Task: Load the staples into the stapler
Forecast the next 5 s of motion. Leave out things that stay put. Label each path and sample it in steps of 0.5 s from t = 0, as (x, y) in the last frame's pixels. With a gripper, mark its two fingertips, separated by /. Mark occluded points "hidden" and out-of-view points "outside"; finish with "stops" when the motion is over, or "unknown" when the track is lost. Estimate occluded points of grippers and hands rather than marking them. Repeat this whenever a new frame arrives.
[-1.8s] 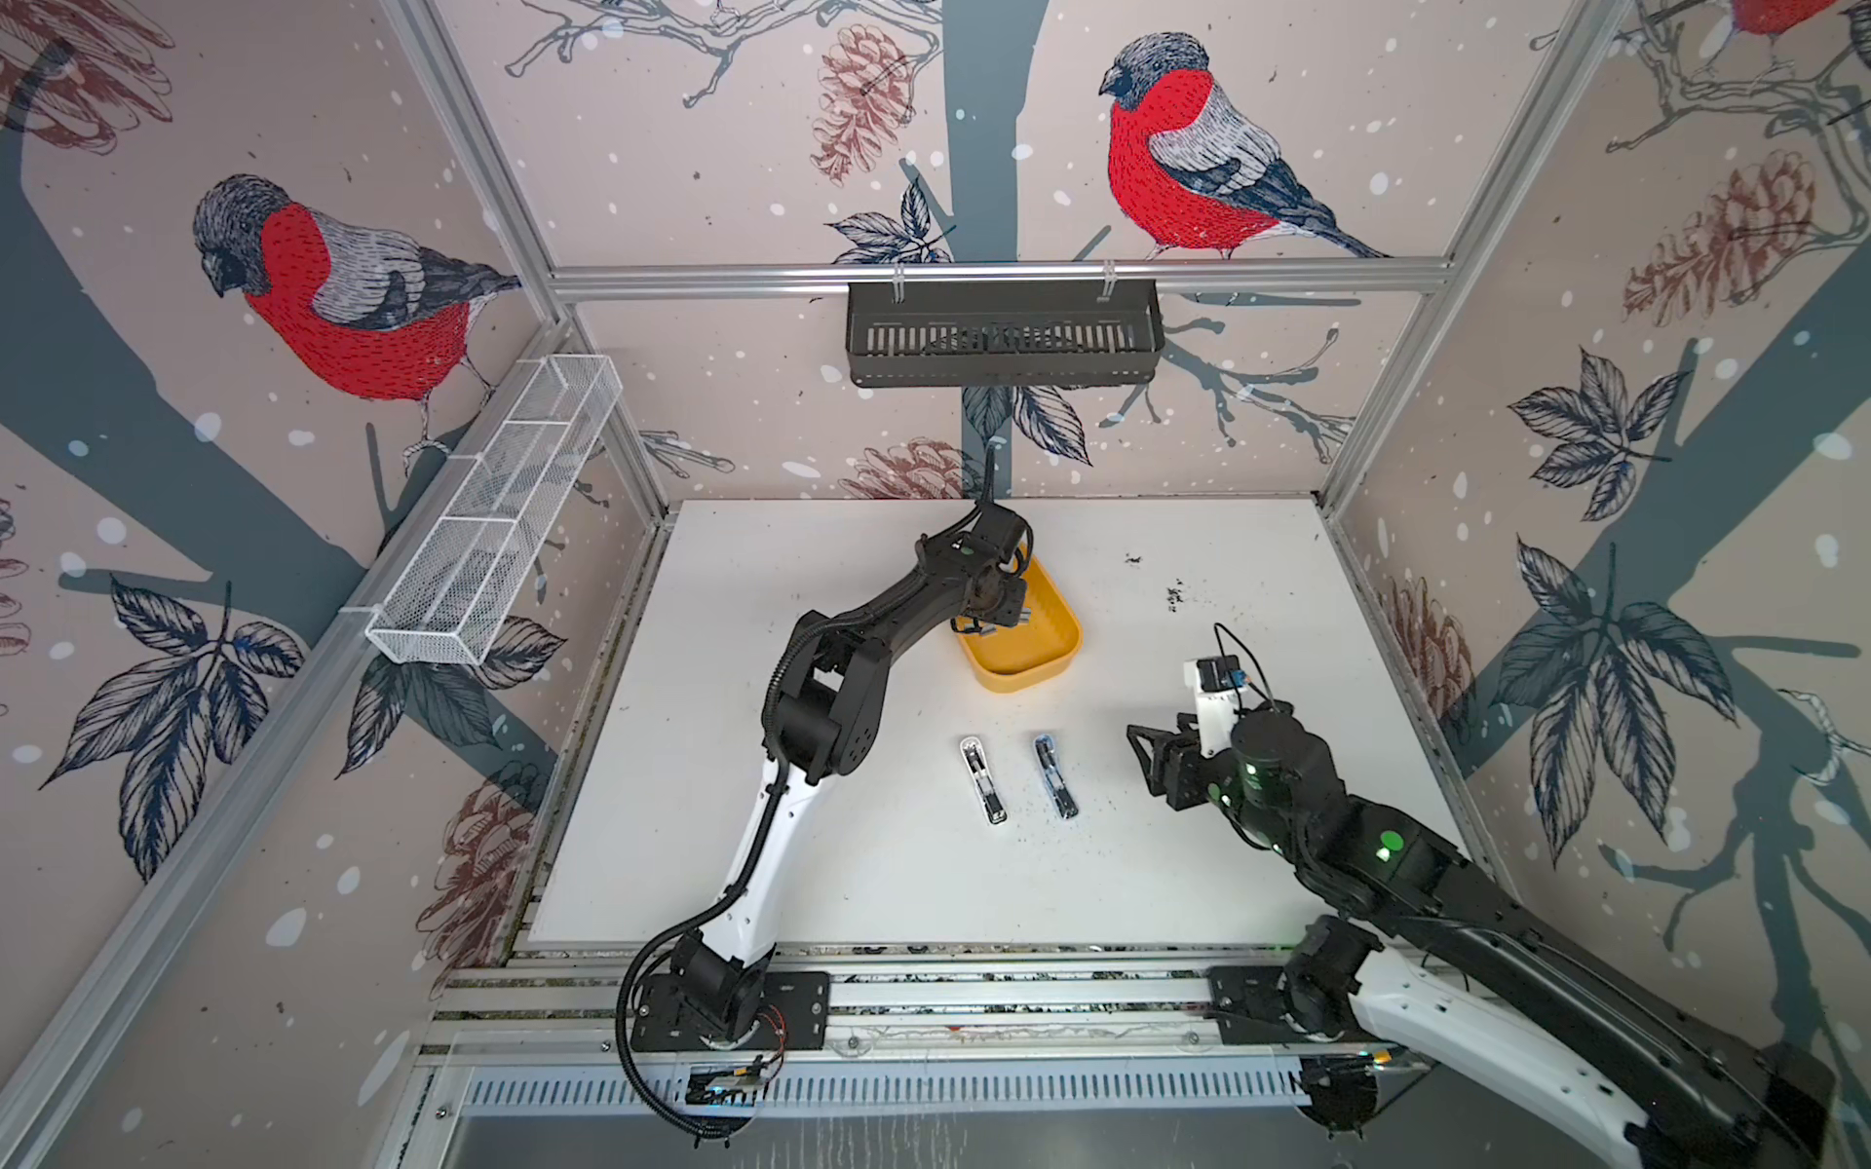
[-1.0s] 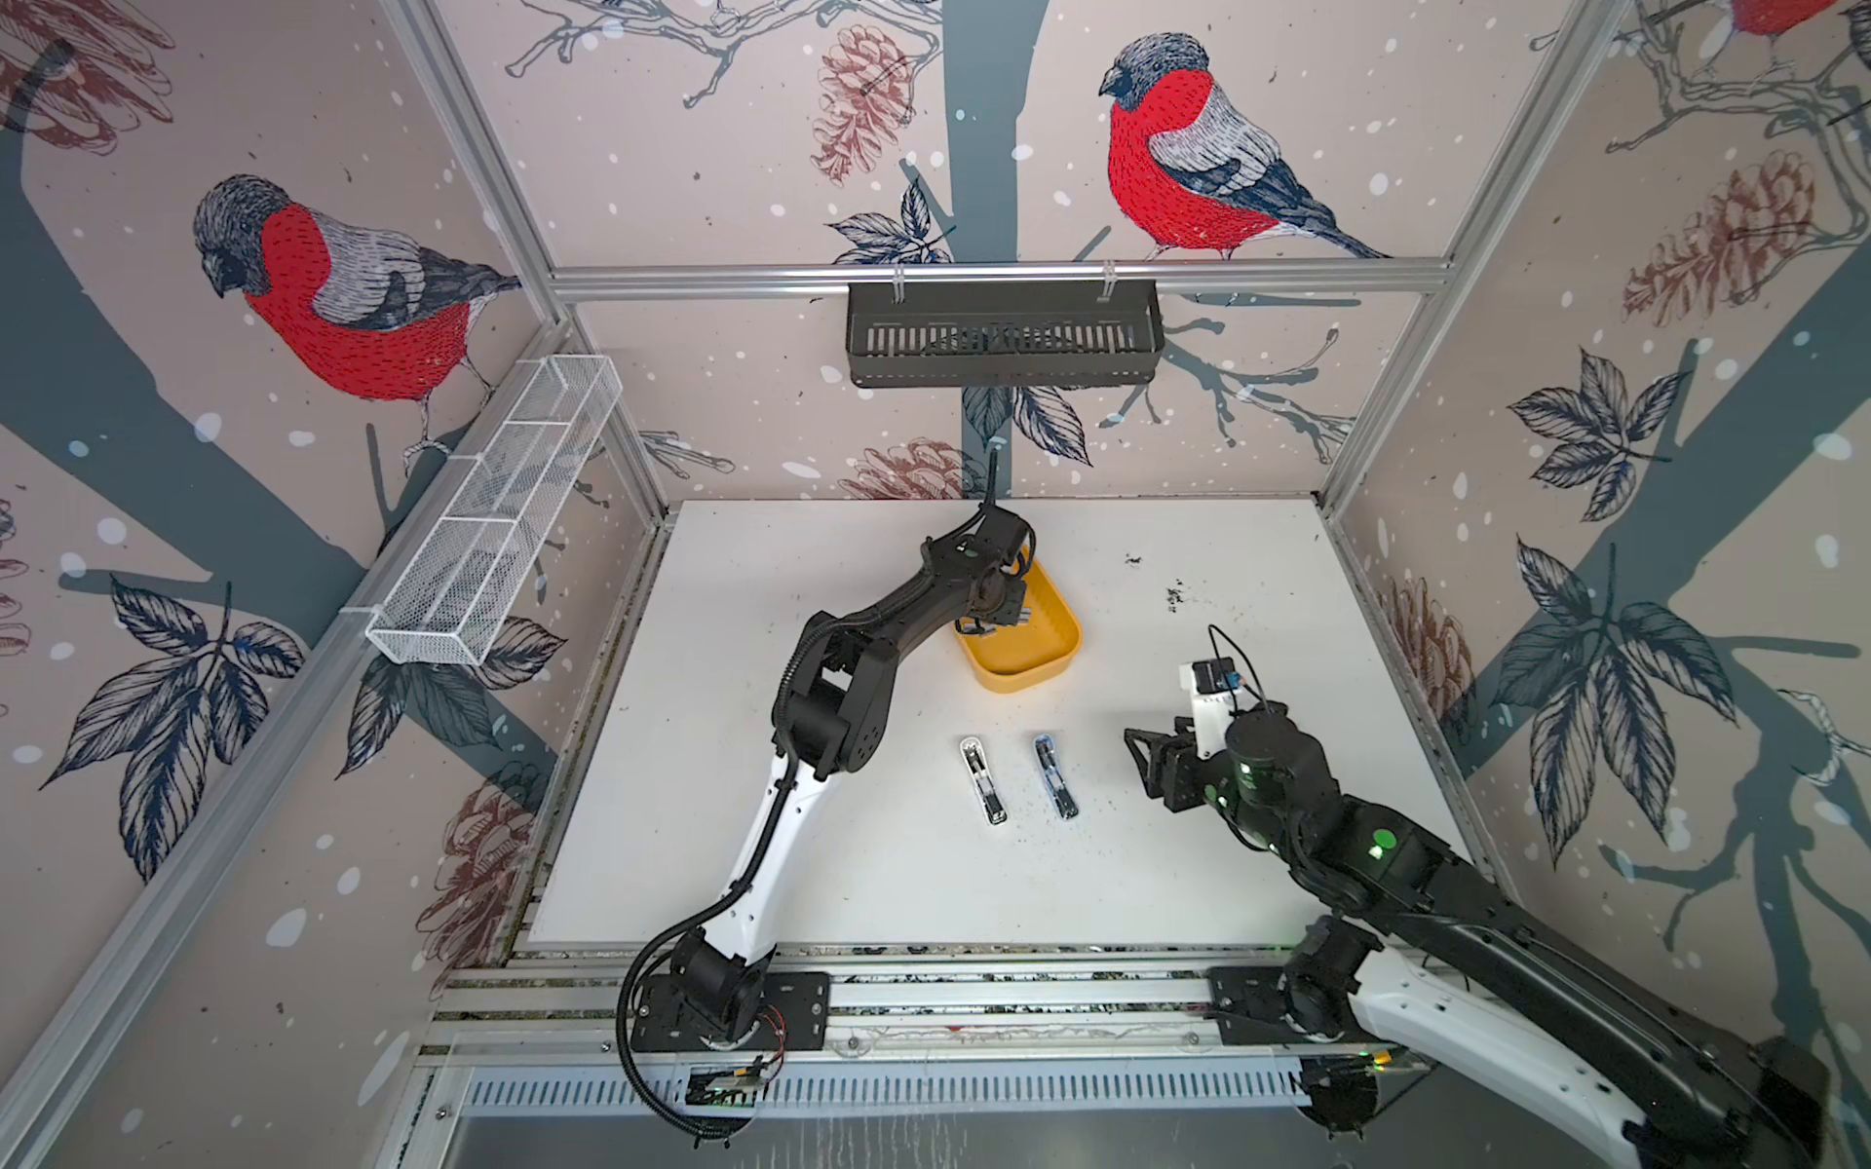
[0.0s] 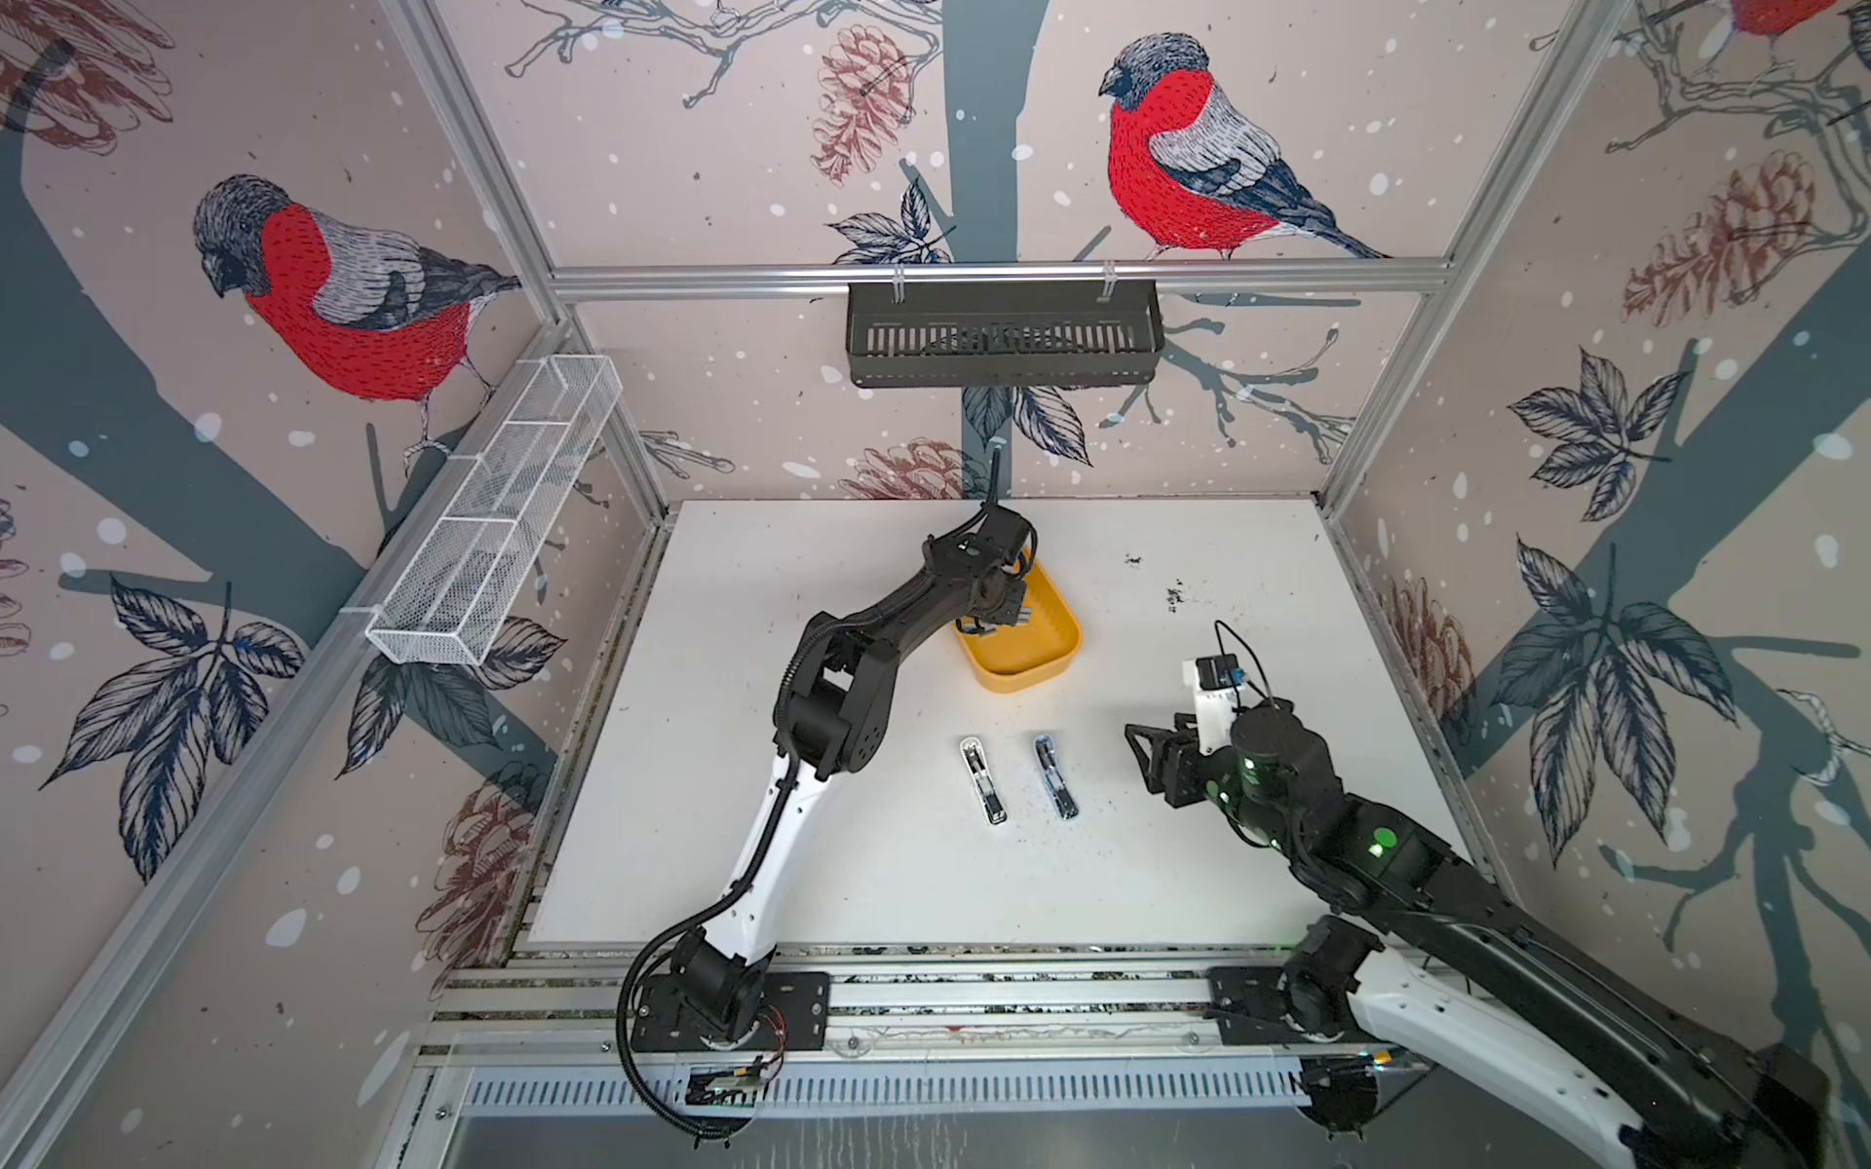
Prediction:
robot's left gripper: (987, 602)/(1000, 605) (988, 602)/(1001, 606) (989, 604)/(997, 606) (1005, 585)/(1013, 586) (1011, 615)/(1019, 617) (1032, 635)/(1038, 636) (1004, 753)/(1011, 756) (951, 851)/(960, 855) stops
robot's right gripper: (1128, 729)/(1173, 719) (1129, 729)/(1175, 720) (1130, 729)/(1175, 720) (1131, 714)/(1174, 708) (1131, 687)/(1165, 684) (1126, 654)/(1140, 654) (1133, 680)/(1159, 678) (1146, 711)/(1177, 708) (1144, 721)/(1176, 716) stops

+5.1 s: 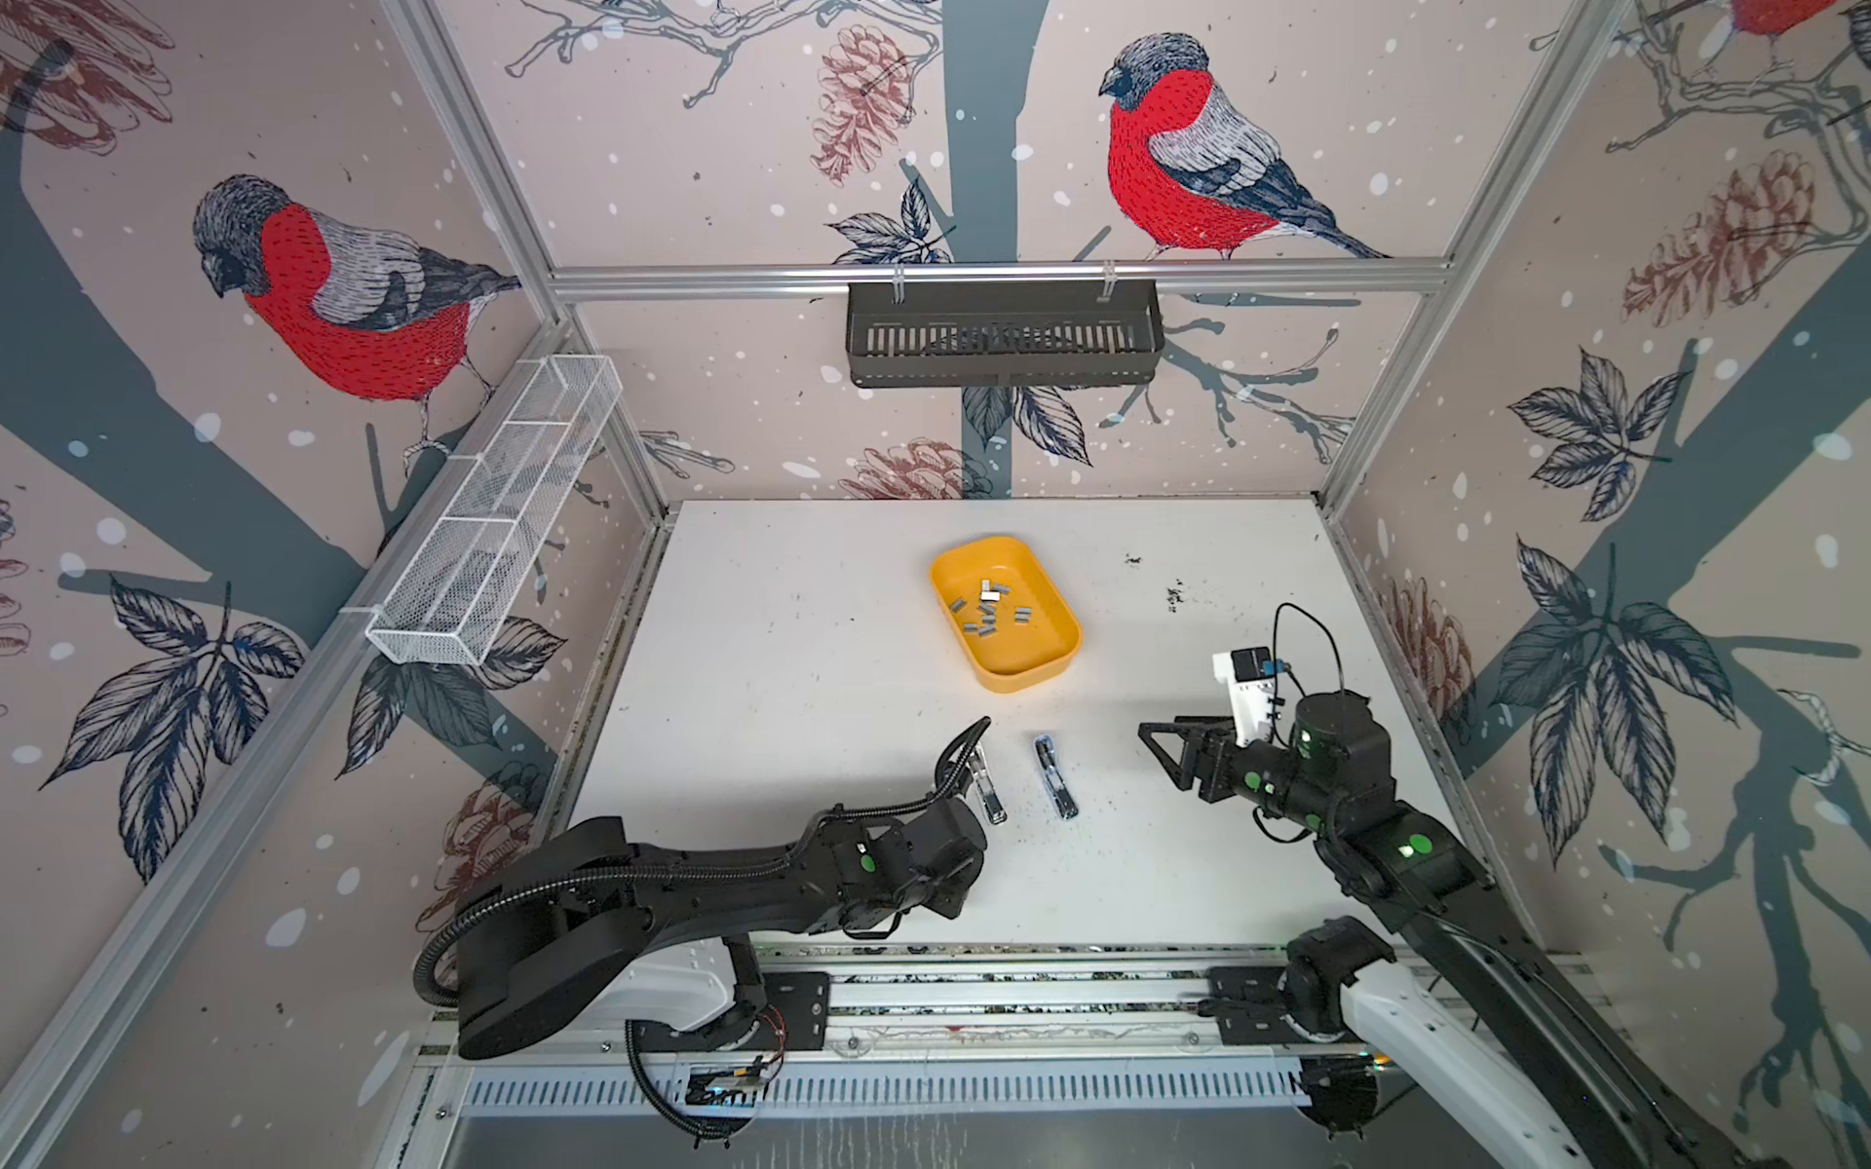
robot's left gripper: (945, 860)/(963, 868) (947, 863)/(965, 871) (943, 868)/(962, 877) (942, 869)/(956, 876) (943, 865)/(957, 872) (942, 867)/(959, 875) (941, 869)/(956, 876) (939, 870)/(952, 877) (943, 871)/(952, 876) (976, 841)/(985, 845) (1026, 752)/(1033, 754)
robot's right gripper: (1140, 729)/(1173, 723) (1141, 731)/(1173, 725) (1141, 732)/(1173, 726) (1140, 730)/(1172, 723) (1140, 730)/(1172, 723) (1140, 731)/(1172, 724) (1140, 731)/(1172, 724) (1141, 731)/(1172, 724) (1141, 731)/(1172, 724) (1127, 727)/(1152, 725) (1104, 718)/(1120, 716)

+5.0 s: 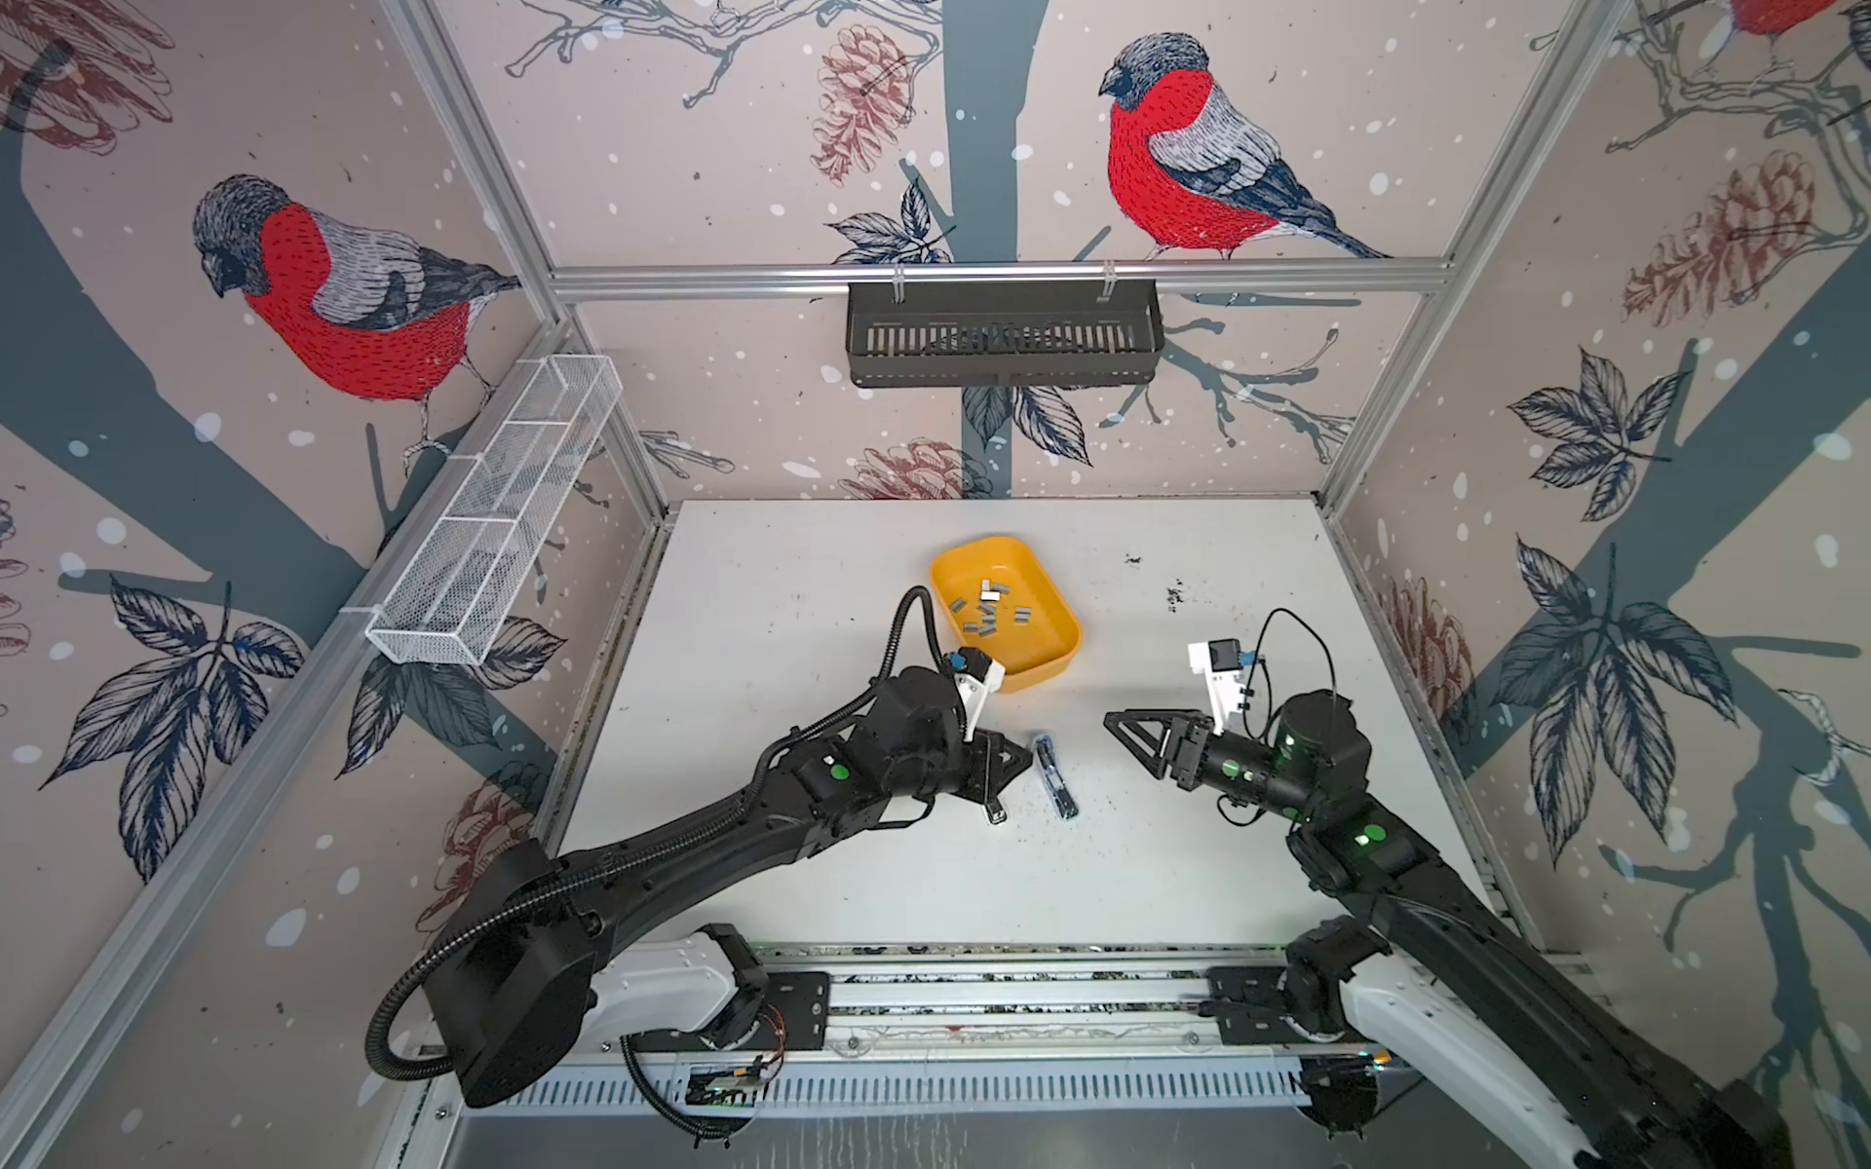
staple strip: (1032, 757) (1048, 710) (1057, 690) (1058, 687) (1058, 687) (1058, 687) (1057, 685) (1057, 693) (1061, 729) hidden hidden
robot's left gripper: (1023, 757)/(1031, 759) (1042, 706)/(1046, 708) (1052, 690)/(1055, 692) (1053, 688)/(1056, 691) (1054, 687)/(1057, 689) (1055, 689)/(1058, 691) (1055, 689)/(1058, 692) (1033, 683)/(1058, 702) (973, 716)/(1016, 770) (959, 748)/(998, 815) (957, 731)/(997, 804)
robot's right gripper: (1106, 719)/(1123, 716) (1088, 687)/(1094, 685) (1080, 667)/(1080, 664) (1064, 670)/(1062, 666) (1059, 670)/(1059, 668) (1057, 670)/(1056, 668) (1054, 672)/(1054, 670) (1061, 674)/(1062, 673) (1065, 725)/(1072, 723) (1063, 763)/(1072, 759) (1056, 774)/(1064, 771)

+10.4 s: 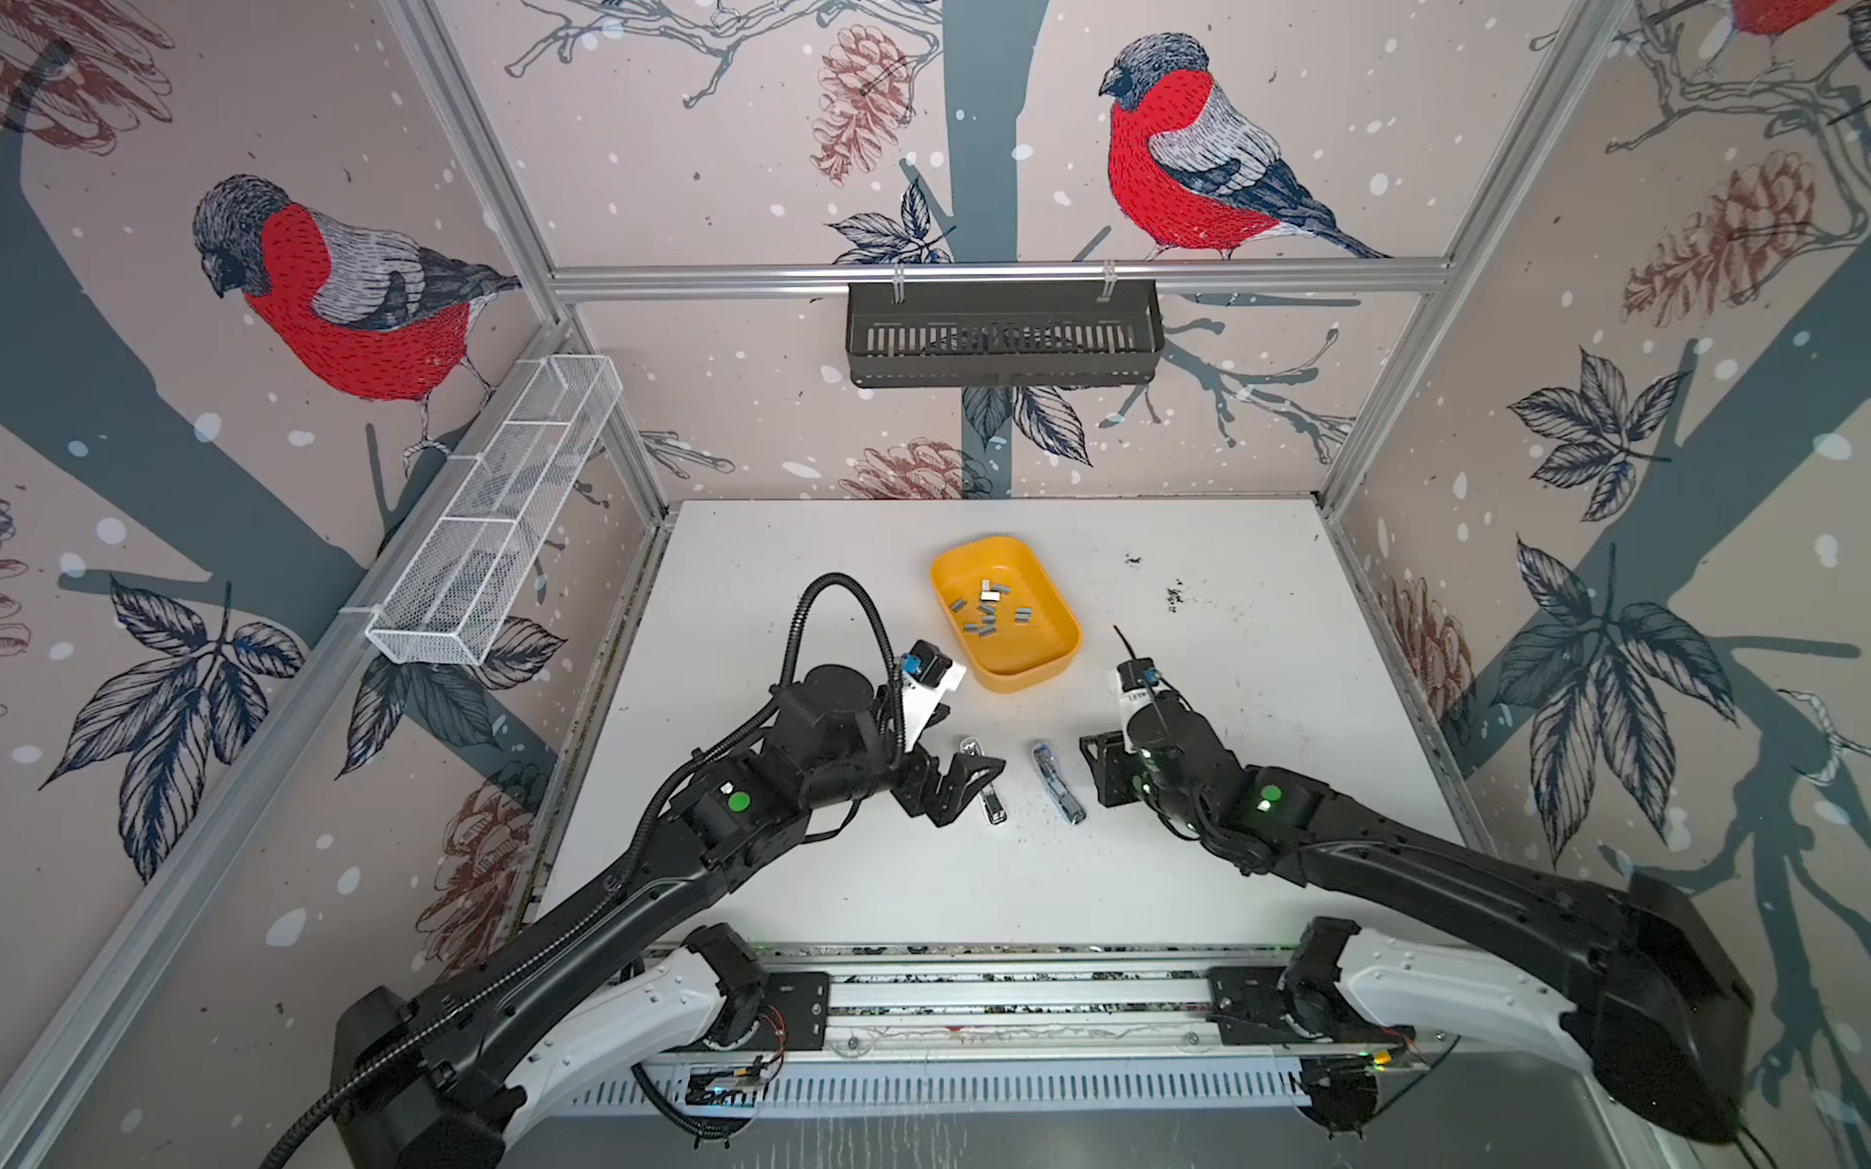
robot's left gripper: (950, 711)/(1002, 763) (974, 644)/(1026, 672) (1000, 613)/(1033, 634) (1012, 596)/(1035, 612) (1011, 605)/(1029, 617) (1014, 611)/(1029, 620) (1021, 612)/(1027, 615) (1021, 598)/(1029, 603) (1019, 604)/(1034, 614) stops
robot's right gripper: (1081, 743)/(1102, 739) (1135, 702)/(1168, 698) (1141, 712)/(1181, 704) stops

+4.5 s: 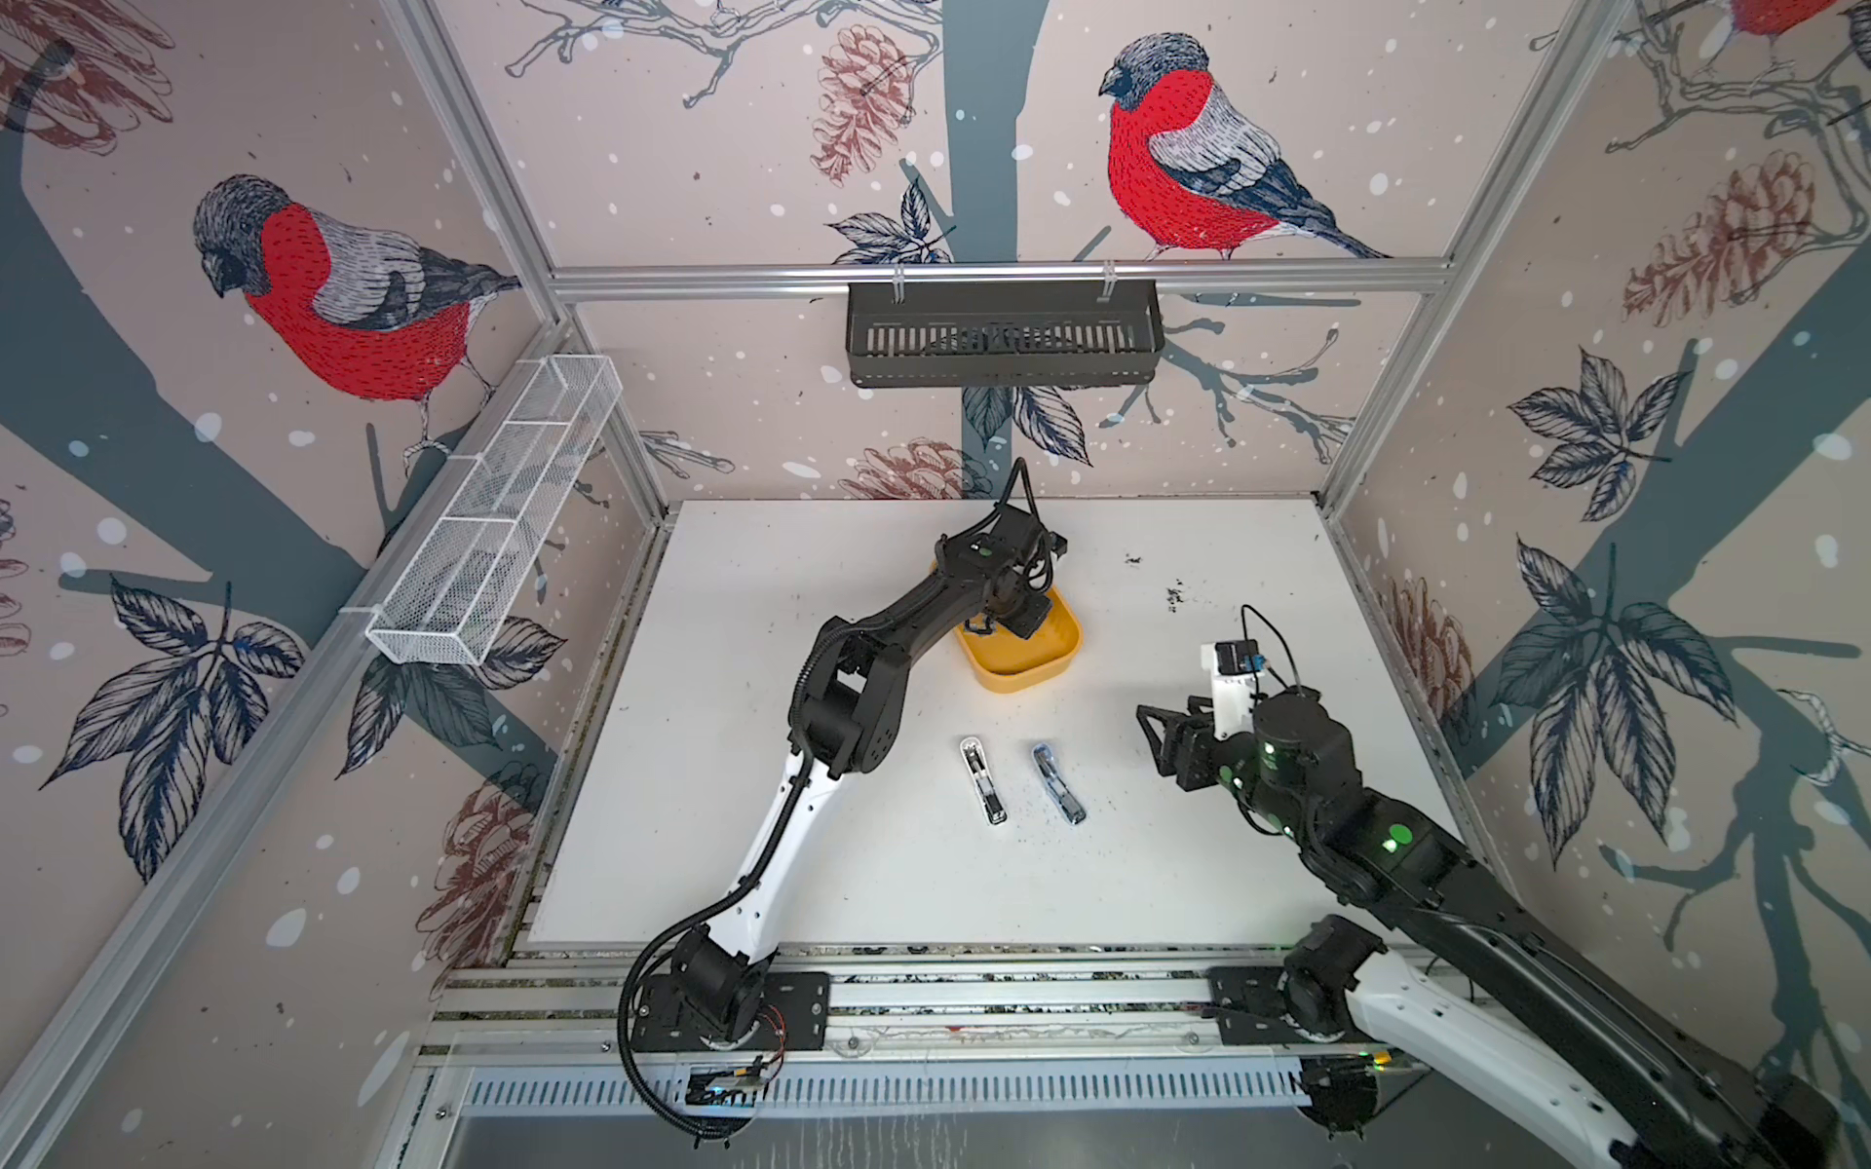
robot's left gripper: (1024, 612)/(1039, 623) (1022, 615)/(1034, 624) (1024, 618)/(1031, 622) (1028, 594)/(1035, 599) (1012, 607)/(1020, 611) (1034, 638)/(1043, 644) (1106, 725)/(1116, 731) (1119, 756)/(1130, 764) (1114, 759)/(1132, 771) (1101, 733)/(1120, 746) (1090, 756)/(1103, 766)
robot's right gripper: (1140, 710)/(1186, 702) (1141, 710)/(1188, 702) (1141, 711)/(1188, 703) (1142, 710)/(1189, 702) (1151, 709)/(1197, 701) (1166, 712)/(1213, 708) (1201, 720)/(1250, 728) (1208, 721)/(1258, 731) (1210, 722)/(1260, 732) (1201, 721)/(1251, 730) (1183, 728)/(1229, 735)

